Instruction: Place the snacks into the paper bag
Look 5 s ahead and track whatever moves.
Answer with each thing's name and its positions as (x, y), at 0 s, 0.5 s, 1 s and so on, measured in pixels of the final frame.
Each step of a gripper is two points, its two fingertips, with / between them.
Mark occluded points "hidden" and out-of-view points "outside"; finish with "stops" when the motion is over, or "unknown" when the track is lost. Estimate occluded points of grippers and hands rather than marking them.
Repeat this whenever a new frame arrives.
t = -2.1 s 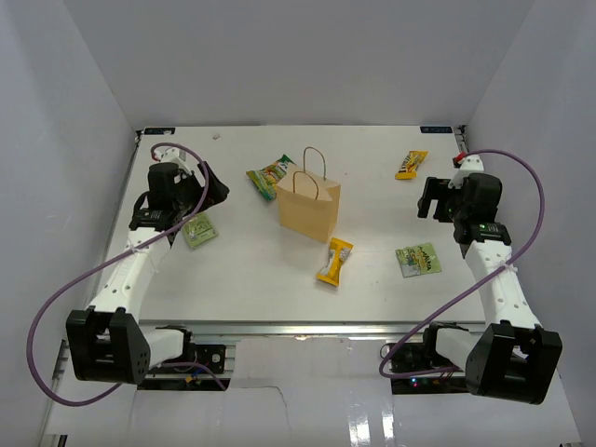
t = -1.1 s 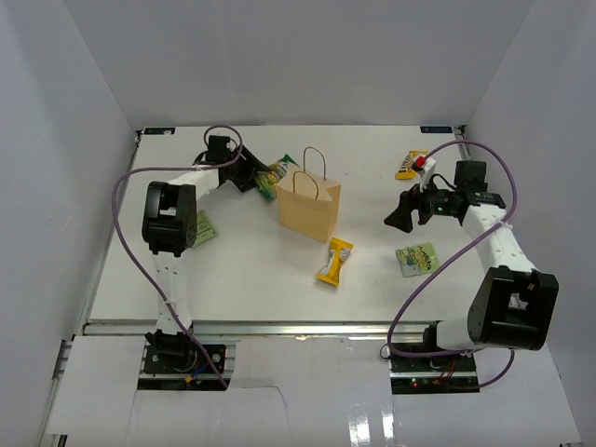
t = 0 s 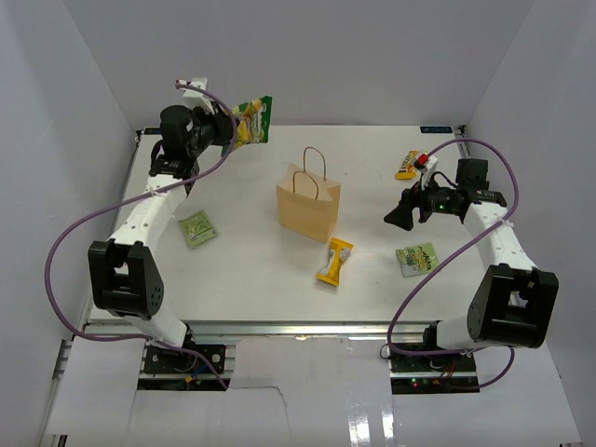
green and yellow snack bag: (249, 122) (267, 114) (276, 123) (282, 142) (288, 155) (294, 167) (295, 170) hidden hidden hidden hidden
yellow snack bar with white label: (334, 262) (334, 262) (334, 262) (334, 262) (334, 262) (334, 262) (334, 262) (334, 262) (334, 262) (339, 258) (352, 248)
brown paper bag: (308, 202) (308, 202) (308, 202) (308, 202) (309, 202) (308, 202) (299, 200) (295, 201) stops
robot's left gripper: (237, 120)/(238, 120) (254, 113)/(255, 114) (254, 112)/(255, 113) (262, 129)/(263, 130) (269, 140)/(270, 142) (280, 152)/(281, 153) (279, 153)/(282, 157) (280, 148)/(288, 161) (219, 137)/(244, 134) (195, 198)/(212, 179) (195, 228)/(210, 206)
robot's right gripper: (384, 218)/(399, 203) (384, 218)/(398, 203) (384, 218)/(398, 203) (384, 218)/(398, 203) (384, 218)/(398, 203) (384, 218)/(398, 203) (384, 218)/(398, 203) (383, 221)/(396, 205) (337, 247)/(358, 239) (327, 257)/(350, 260) (346, 248)/(352, 249)

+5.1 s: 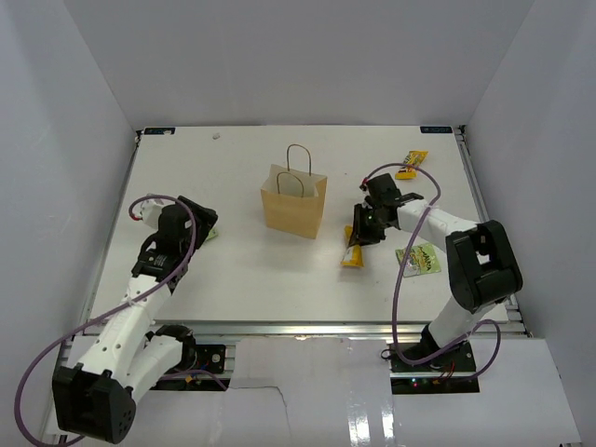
yellow snack bar with white label: (353, 247) (344, 202) (304, 163) (290, 183) (287, 194) (288, 195) (288, 195) (288, 195) (288, 195) (288, 195) hidden
light green snack packet: (197, 229) (197, 229) (197, 229) (197, 229) (197, 229) (202, 225) (215, 205) (233, 179) (274, 155) (293, 169) (302, 194)
robot's left gripper: (196, 233)/(211, 211) (199, 249)/(214, 226) (197, 252)/(213, 229) (195, 251)/(213, 230) (182, 236)/(206, 223) (187, 224)/(199, 217) (206, 220)/(206, 220) (231, 172)/(231, 172) (269, 138)/(269, 138) (286, 149)/(289, 153) (273, 141)/(290, 157)
robot's right gripper: (351, 243)/(357, 244) (336, 182)/(338, 176) (295, 158)/(297, 151) (287, 165)/(295, 146) (330, 156)/(341, 134) (374, 196)/(386, 181) (375, 218)/(385, 205) (374, 230)/(383, 216) (375, 236)/(384, 222) (376, 239)/(386, 224) (387, 250)/(399, 229)

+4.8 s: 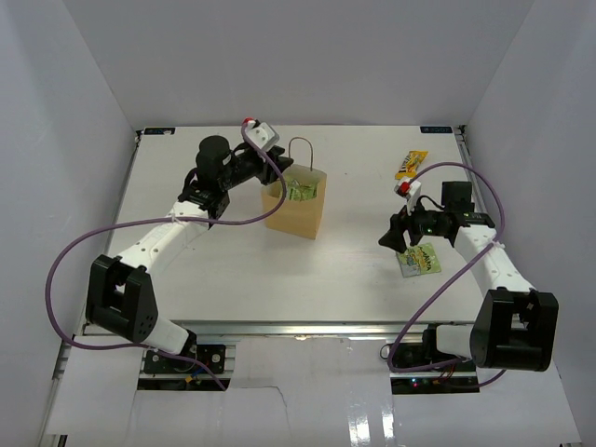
green packet with dark lettering: (418, 260) (418, 260) (418, 260) (414, 263) (386, 193) (297, 159) (299, 184) (291, 185) stops
robot's left gripper: (285, 150)/(293, 160) (243, 141)/(270, 155) (222, 188)/(250, 195) (225, 199)/(251, 203) (222, 195)/(249, 197) (218, 194)/(245, 195) (216, 195)/(243, 195) (217, 195)/(244, 195) (224, 197)/(250, 197) (226, 199)/(252, 198) (230, 197)/(256, 196)
robot's right gripper: (379, 241)/(391, 226) (408, 272)/(405, 246) (415, 263)/(407, 239) (410, 267)/(409, 261) (386, 196)/(386, 194) (299, 152)/(300, 152) (288, 164)/(302, 147) (323, 151)/(344, 124) (388, 176)/(411, 182) (402, 158)/(423, 165) (407, 162)/(416, 165)

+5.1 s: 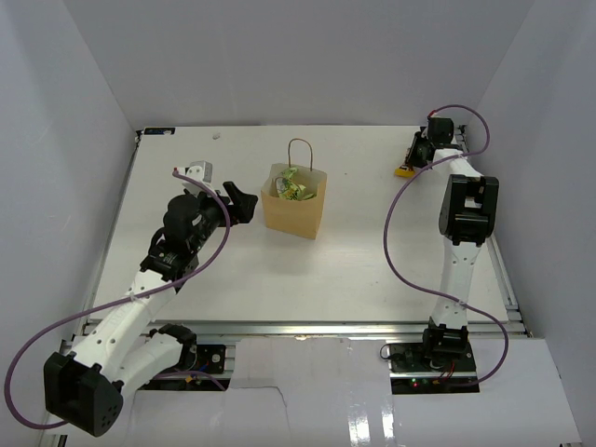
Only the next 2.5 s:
yellow M&M's packet: (410, 163) (395, 162) (316, 156) (293, 177) (291, 194) (291, 195)
robot's left gripper: (230, 197)/(256, 196) (225, 194)/(251, 194) (218, 195)/(245, 195) (215, 198)/(241, 198) (216, 199)/(243, 199) (223, 197)/(249, 200)
robot's right gripper: (408, 162)/(414, 164) (389, 161)/(391, 161) (311, 157)/(312, 154) (288, 176)/(289, 165) (317, 166)/(330, 138) (393, 186)/(422, 177)

